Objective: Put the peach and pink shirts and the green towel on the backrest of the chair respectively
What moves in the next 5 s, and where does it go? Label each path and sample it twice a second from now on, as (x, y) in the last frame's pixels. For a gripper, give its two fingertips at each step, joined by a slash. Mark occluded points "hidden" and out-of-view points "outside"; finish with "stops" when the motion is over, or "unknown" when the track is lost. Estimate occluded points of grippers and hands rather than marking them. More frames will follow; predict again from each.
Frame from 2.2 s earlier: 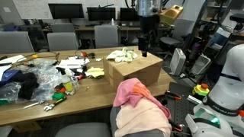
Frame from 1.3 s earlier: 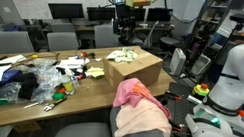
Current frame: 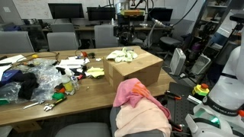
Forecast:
gripper: (131, 41)/(120, 43) (128, 42)/(117, 44) (127, 43)/(116, 44) (129, 45)/(119, 47) (129, 48)/(120, 49) (128, 48)/(119, 49) (128, 49)/(119, 49) (125, 50)/(121, 51) (123, 51)/(122, 51) (116, 50)/(116, 50) (111, 41)/(111, 41)

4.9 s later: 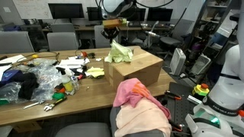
light green towel: (119, 53) (118, 57) (117, 62) (117, 62) (117, 61) (114, 62) (113, 67) (112, 67) (116, 71) (127, 78) (140, 84)
gripper: (111, 43)/(111, 43) (113, 37)/(112, 38) (117, 36)/(117, 36) (120, 28)/(120, 28) (119, 27)/(119, 27) (118, 26)/(118, 26) (119, 22)/(119, 22) (118, 23)/(118, 24) (123, 24)/(122, 24) (145, 30)/(145, 30) (168, 43)/(168, 44)

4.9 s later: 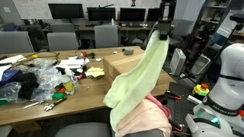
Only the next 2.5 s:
light green towel: (136, 83) (142, 88) (141, 94) (139, 98) (137, 101) (134, 102)
gripper: (163, 39)/(163, 39) (174, 55)/(174, 55) (176, 65)/(176, 65) (171, 74)/(171, 74) (165, 81)/(165, 81) (162, 78)/(159, 84)

